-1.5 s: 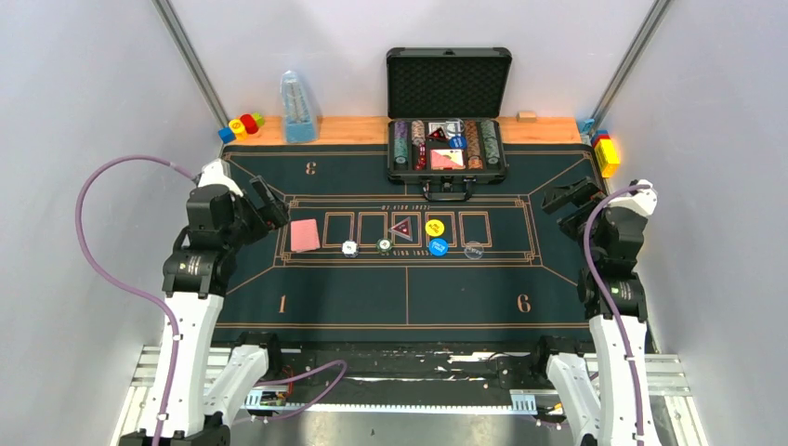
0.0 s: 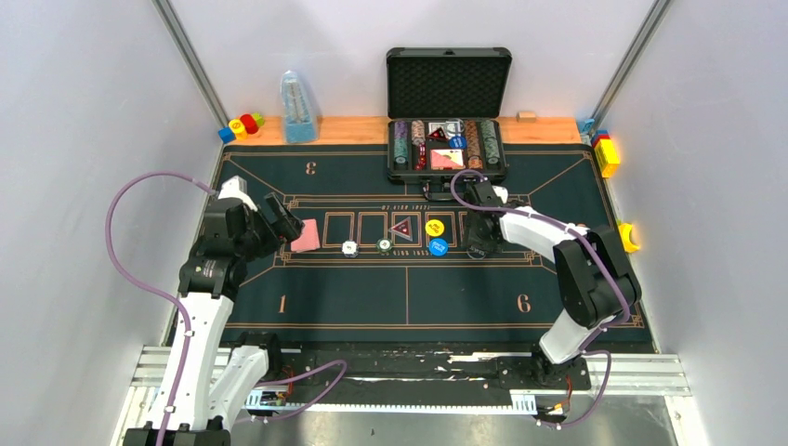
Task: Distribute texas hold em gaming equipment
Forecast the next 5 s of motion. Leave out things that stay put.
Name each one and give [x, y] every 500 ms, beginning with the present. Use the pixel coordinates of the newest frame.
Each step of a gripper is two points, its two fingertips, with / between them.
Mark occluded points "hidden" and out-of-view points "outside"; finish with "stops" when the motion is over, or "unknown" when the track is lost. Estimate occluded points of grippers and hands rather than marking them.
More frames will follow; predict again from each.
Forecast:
clear dealer button: [475, 250] [433, 269] [390, 288] [361, 301] stops
blue small blind button: [438, 248] [438, 248] [438, 248] [438, 248] [438, 248] [438, 249] hidden hidden hidden hidden [246, 222]
left gripper: [291, 240]/[303, 227] [289, 244]/[302, 231] [287, 248]/[300, 235] [286, 251]/[300, 238] [290, 251]/[303, 239] [298, 253]/[310, 240] [324, 259]/[332, 243] [350, 266]/[353, 247] [349, 264]/[350, 244] [298, 249]/[301, 232] [246, 233]/[252, 219]
right gripper: [465, 251]/[486, 251] [423, 271]/[443, 269] [380, 290]/[400, 286] [366, 289]/[389, 286] [434, 242]/[454, 244] [425, 248]/[443, 251] [407, 255]/[423, 261] [388, 261]/[402, 271] [384, 260]/[397, 273] [409, 246]/[421, 263] [434, 231]/[445, 252]

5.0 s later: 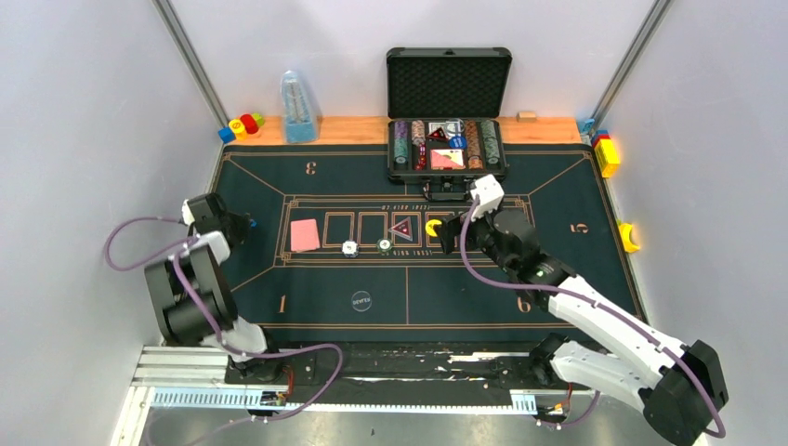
yellow big blind button: [435, 228] [435, 228] [435, 228] [435, 228] hidden hidden hidden hidden [371, 182] [351, 165] [343, 165]
left gripper: [243, 232]/[249, 218] [261, 230]/[270, 217] [280, 228]/[291, 216] [299, 227]/[312, 216] [317, 230]/[334, 218] [335, 234]/[356, 221] [356, 240]/[373, 227] [380, 251]/[381, 237] [370, 203]/[371, 193] [348, 169]/[350, 162] [325, 172]/[346, 154]
right gripper: [436, 230]/[447, 251] [433, 230]/[446, 244] [430, 230]/[445, 237] [427, 229]/[445, 231] [414, 229]/[430, 234] [401, 229]/[415, 237] [391, 232]/[403, 242] [386, 238]/[398, 250] [411, 232]/[421, 248] [435, 217]/[443, 238] [445, 210]/[450, 232]

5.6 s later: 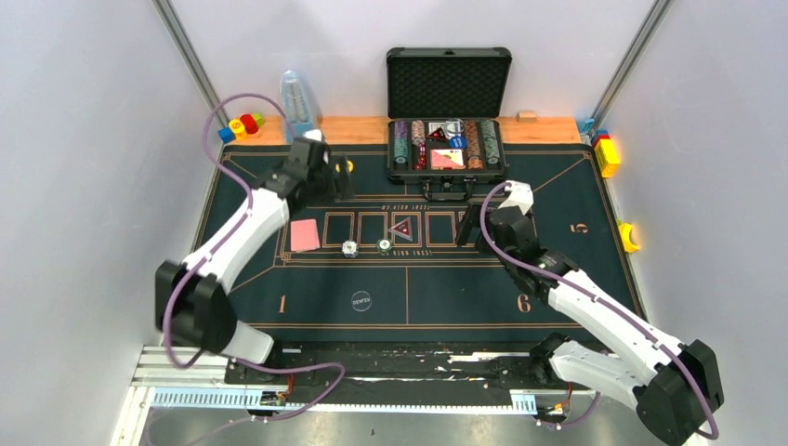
white poker chip: [350, 248] [350, 248] [350, 248] [350, 248] [350, 248] [350, 248] [349, 248] [336, 258] [325, 283] [323, 294] [324, 294]
left gripper: [329, 201]/[350, 197] [337, 252]/[356, 252] [341, 253]/[361, 253] [341, 251]/[361, 251] [340, 248]/[360, 248] [341, 248]/[359, 248] [340, 247]/[359, 247] [327, 258]/[345, 258] [315, 283]/[334, 282] [320, 279]/[344, 276] [332, 255]/[358, 254]

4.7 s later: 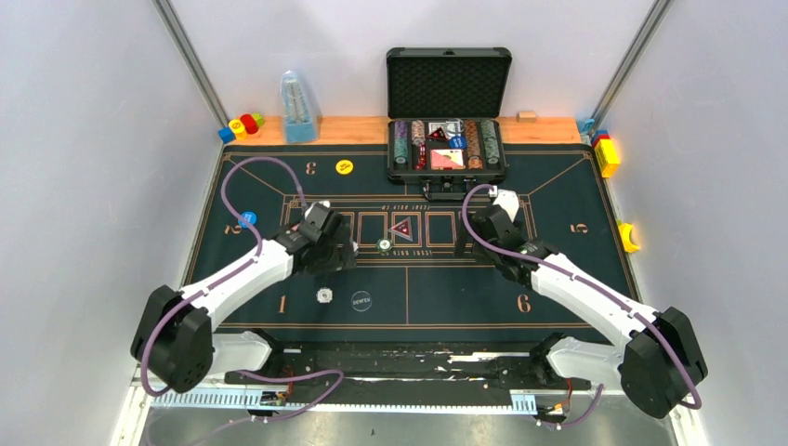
white poker chip: [350, 249] [350, 249] [350, 249] [350, 249] [347, 248] [333, 276] [324, 294] stops
left gripper: [325, 269]/[352, 265] [336, 247]/[362, 247] [340, 248]/[360, 248] [340, 248]/[358, 248] [337, 246]/[356, 245] [323, 275]/[342, 274] [314, 294]/[333, 293] [313, 293]/[337, 292] [317, 281]/[346, 279] [335, 254]/[362, 252] [340, 248]/[362, 247]

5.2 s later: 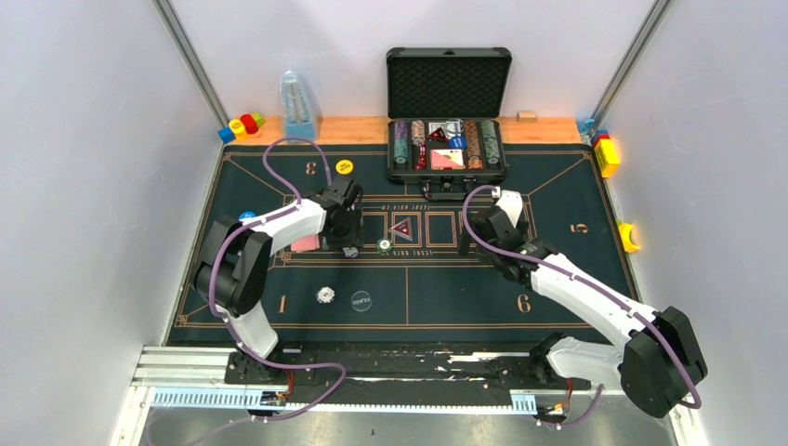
white poker chip: [351, 249] [351, 249] [350, 248] [342, 246] [309, 244] [276, 241] [261, 240] hidden hidden hidden hidden
left gripper: [340, 249]/[359, 248] [340, 249]/[359, 248] [340, 248]/[358, 247] [332, 244]/[351, 242] [299, 242]/[317, 237] [265, 241]/[283, 232] [244, 238]/[273, 216] [320, 238]/[347, 235] [336, 251]/[362, 250] stops

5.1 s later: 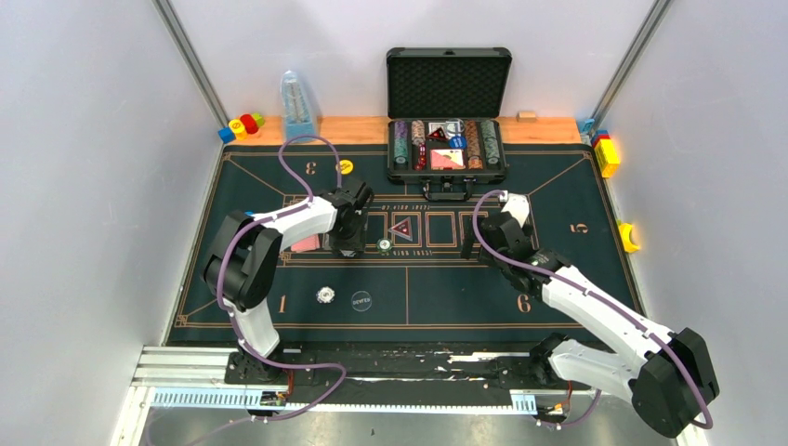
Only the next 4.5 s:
white poker chip: [348, 249] [348, 249] hidden hidden [326, 187] stops
left gripper: [339, 251]/[358, 251] [340, 250]/[358, 250] [343, 239]/[361, 239] [336, 216]/[354, 215] [321, 193]/[340, 191] [324, 205]/[344, 203] [331, 227]/[354, 226] [339, 248]/[363, 247] stops

